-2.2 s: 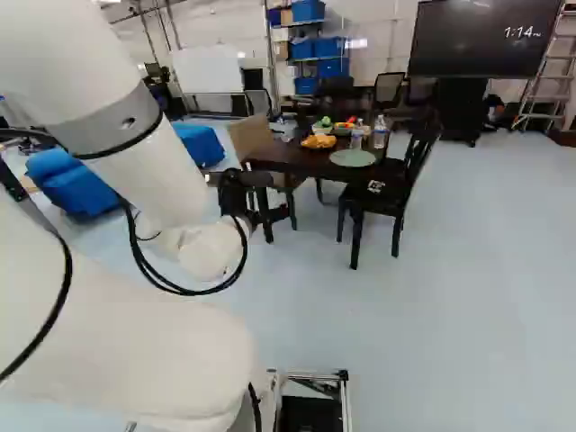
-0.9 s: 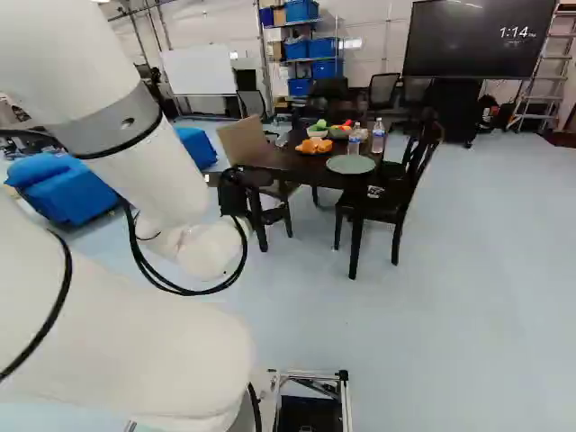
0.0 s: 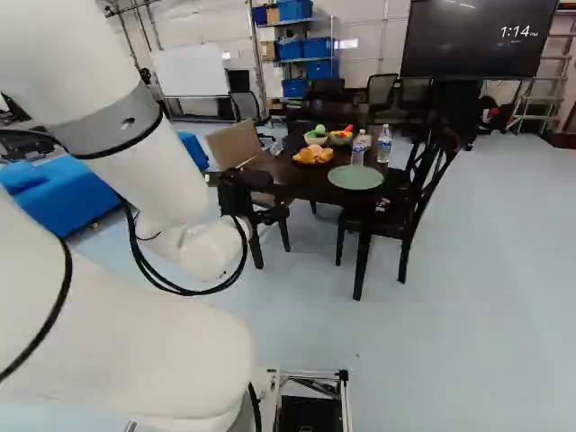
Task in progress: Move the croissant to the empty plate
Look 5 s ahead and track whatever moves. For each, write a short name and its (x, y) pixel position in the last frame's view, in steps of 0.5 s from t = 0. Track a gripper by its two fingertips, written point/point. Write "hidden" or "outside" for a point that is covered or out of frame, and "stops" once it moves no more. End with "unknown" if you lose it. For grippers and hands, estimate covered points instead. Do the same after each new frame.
golden croissant: (308, 156) (311, 162) (316, 169) (316, 175) (307, 181) (298, 184) (288, 188) (279, 191) stops

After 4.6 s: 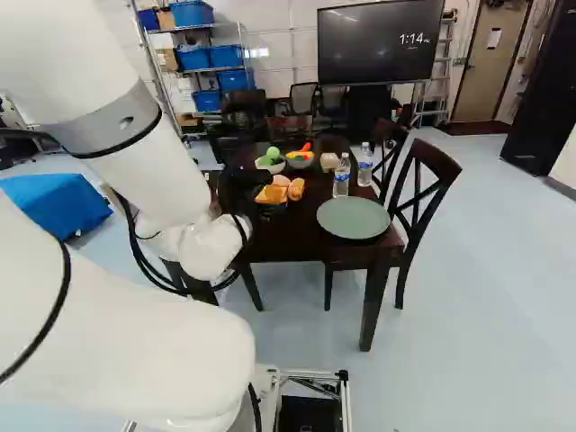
black two-finger gripper: (242, 208)/(286, 206) (243, 198)/(287, 196) (244, 188)/(287, 186) (245, 181)/(287, 179) (246, 179)/(288, 176) (247, 180)/(289, 177) (249, 183)/(290, 179) (252, 186)/(292, 182) (255, 188)/(293, 184) stops

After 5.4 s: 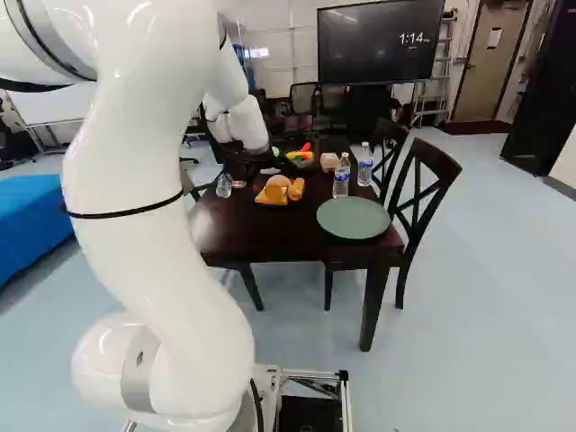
golden croissant: (275, 193) (275, 193) (276, 193) (276, 193) (277, 193) (277, 193) (277, 193) (276, 186) (278, 177) (287, 168) (297, 165)
black two-finger gripper: (256, 189)/(293, 185) (256, 189)/(293, 185) (260, 189)/(291, 186) (264, 190)/(288, 187) (267, 190)/(286, 187) (268, 190)/(285, 187) (268, 190)/(285, 187) (267, 183)/(284, 180) (269, 173)/(286, 171) (278, 164)/(296, 161) (287, 161)/(307, 158)

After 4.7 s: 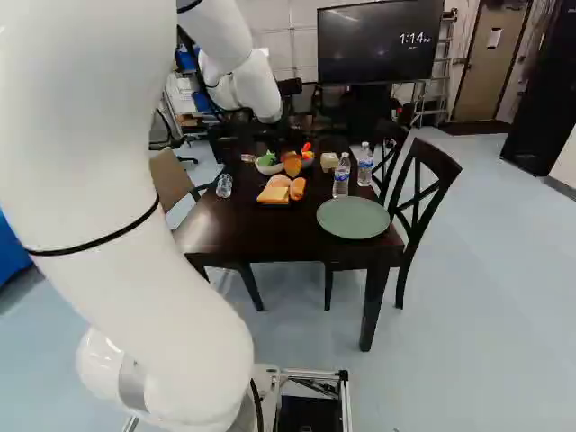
golden croissant: (292, 165) (301, 165) (308, 171) (316, 176) (331, 181) (347, 182) (351, 187) (354, 194) (353, 204) (352, 214) (351, 221)
black two-finger gripper: (283, 160)/(301, 158) (291, 161)/(311, 158) (298, 165)/(319, 162) (305, 169)/(326, 166) (320, 173)/(341, 171) (337, 175)/(359, 174) (341, 181)/(362, 180) (343, 187)/(365, 188) (342, 195)/(366, 198) (340, 200)/(368, 204) (334, 200)/(374, 206)

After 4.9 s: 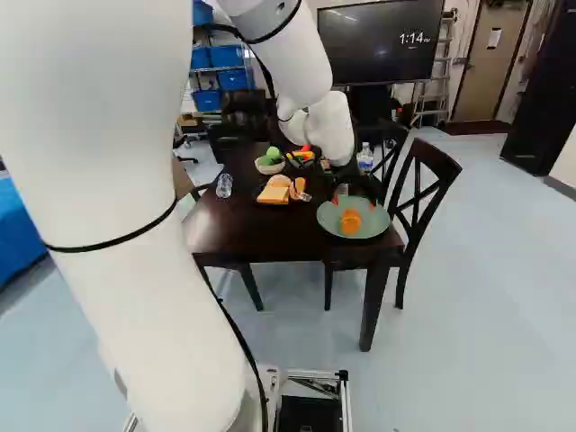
black two-finger gripper: (335, 202)/(373, 207) (329, 195)/(378, 203) (320, 189)/(368, 194) (304, 186)/(353, 190) (288, 185)/(337, 189) (272, 185)/(320, 187) (256, 187)/(303, 185) (243, 189)/(292, 185) (241, 190)/(290, 185) (240, 192)/(289, 186) (240, 195)/(288, 188)

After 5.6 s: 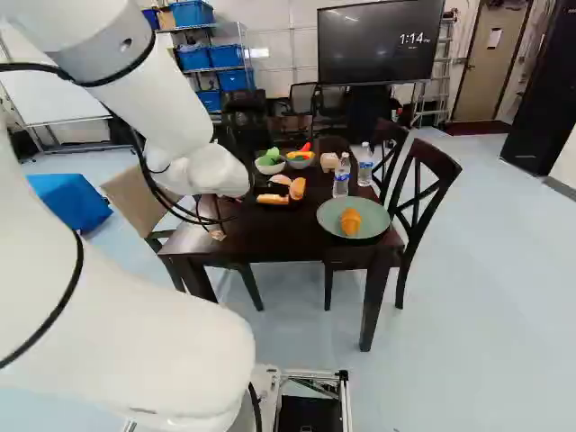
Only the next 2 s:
black two-finger gripper: (239, 198)/(287, 192) (242, 201)/(290, 197) (244, 204)/(291, 201) (243, 207)/(289, 204) (242, 209)/(287, 207)

